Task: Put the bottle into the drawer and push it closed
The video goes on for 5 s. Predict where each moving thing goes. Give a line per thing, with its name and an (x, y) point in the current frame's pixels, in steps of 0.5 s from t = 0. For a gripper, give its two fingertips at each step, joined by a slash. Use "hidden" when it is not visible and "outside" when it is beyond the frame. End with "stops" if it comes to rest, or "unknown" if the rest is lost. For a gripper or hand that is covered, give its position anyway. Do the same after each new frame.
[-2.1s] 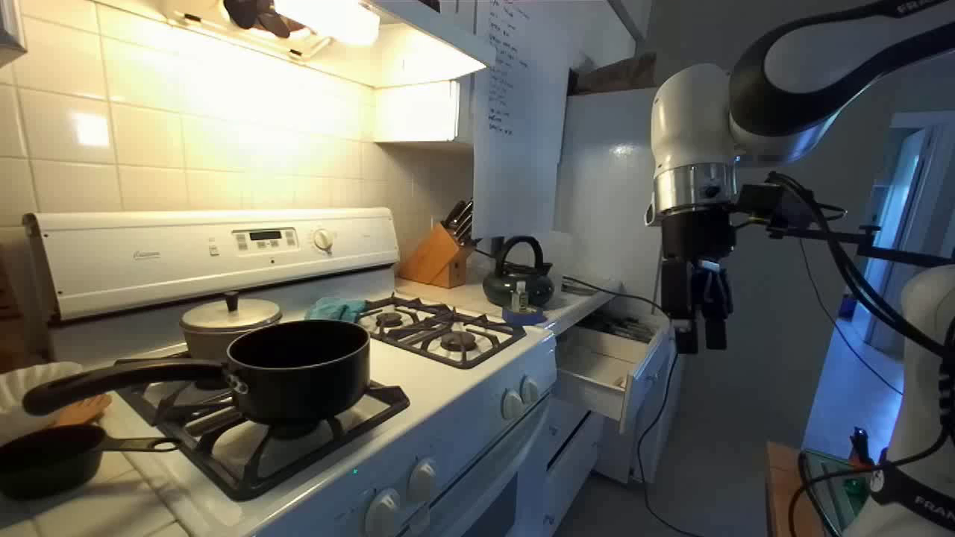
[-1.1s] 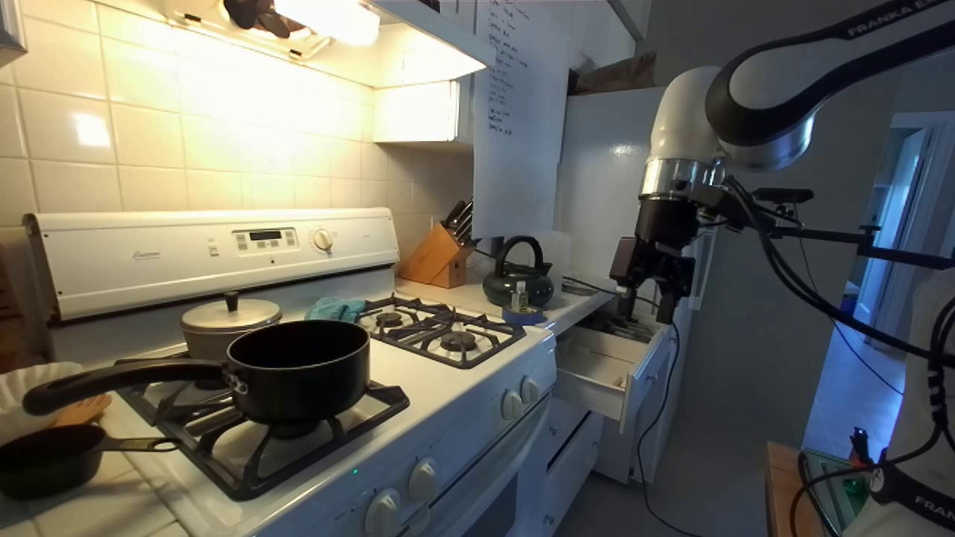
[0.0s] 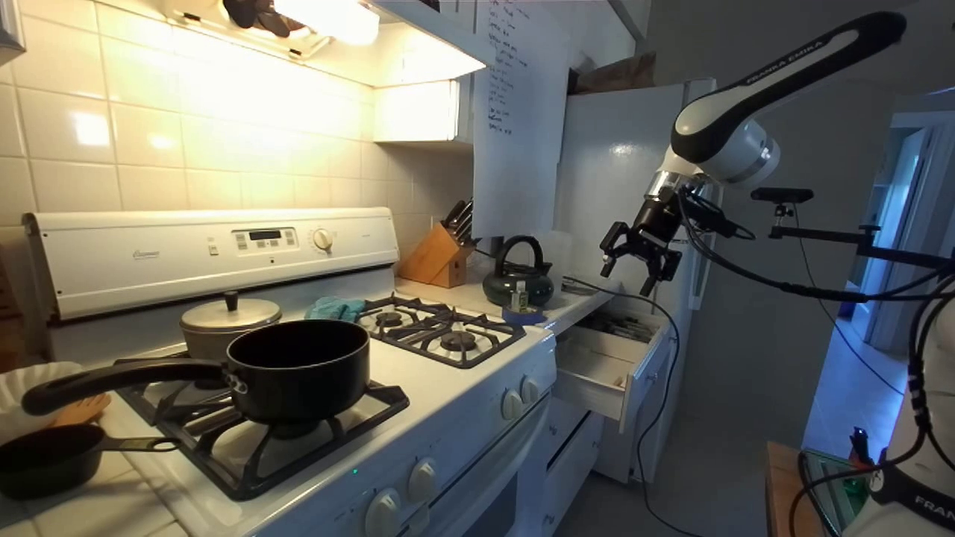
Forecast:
gripper: (643, 296)/(606, 279) (623, 287)/(591, 269) (594, 288)/(565, 270) (573, 285)/(547, 266) (551, 279)/(529, 260) (544, 284)/(521, 268) (536, 289)/(515, 274) (522, 292)/(513, 286) (523, 289)/(521, 288) (526, 285)/(521, 282) (533, 284)/(516, 273)

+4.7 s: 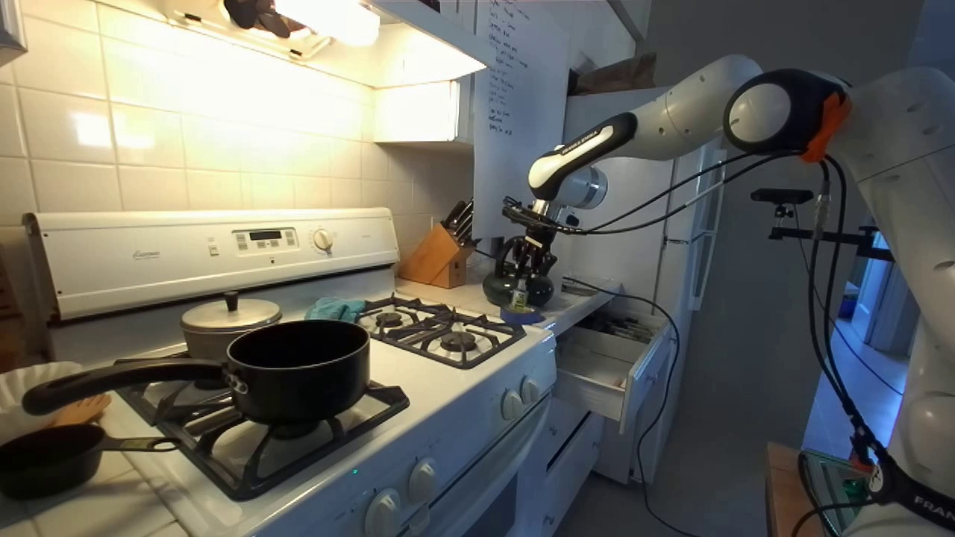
small clear bottle: (519, 298) (519, 298) (516, 298) (518, 298) (524, 289) (531, 278) (586, 283) (613, 321) (607, 351) (592, 357) (589, 359)
gripper: (529, 285)/(520, 279) (535, 284)/(514, 271) (536, 291)/(514, 278) (532, 297)/(520, 291) (530, 297)/(522, 292) (538, 276)/(530, 271) (598, 280)/(589, 276) (624, 319)/(615, 314) (617, 349)/(609, 343) (600, 354)/(593, 348) (595, 359)/(589, 353)

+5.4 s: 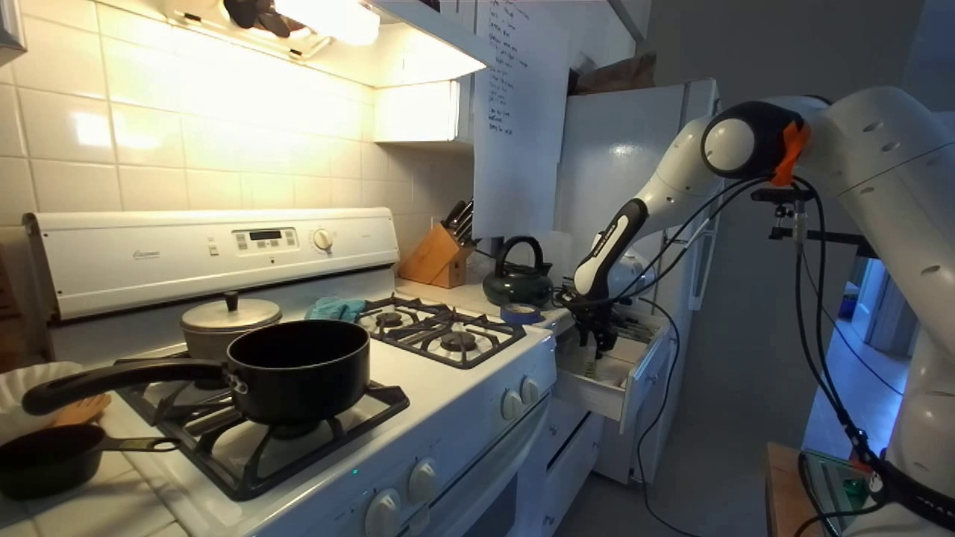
gripper: (599, 357)/(585, 345) (631, 326)/(606, 308) (681, 331)/(646, 318) (714, 349)/(675, 342) (711, 344)/(677, 344) (708, 343)/(675, 343) (694, 334)/(671, 339) (679, 335)/(670, 344) (684, 365)/(685, 374) (683, 364)/(682, 374) (684, 361)/(678, 376)

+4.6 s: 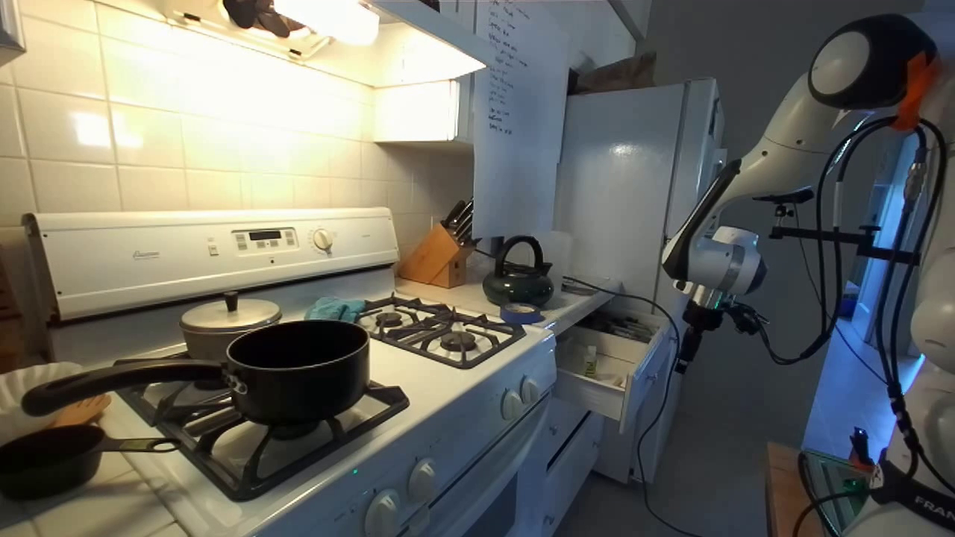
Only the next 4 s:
white kitchen drawer: (609, 370) (609, 370) (609, 370) (607, 369) (597, 366) (581, 360) (565, 352) (558, 348) (558, 348)
gripper: (683, 359)/(680, 372) (682, 363)/(675, 377) (664, 365)/(660, 371) (660, 359)/(660, 359) (644, 350)/(644, 350) (621, 347)/(621, 347) (594, 332)/(594, 332) (583, 334)/(583, 334) (657, 379)/(657, 379)

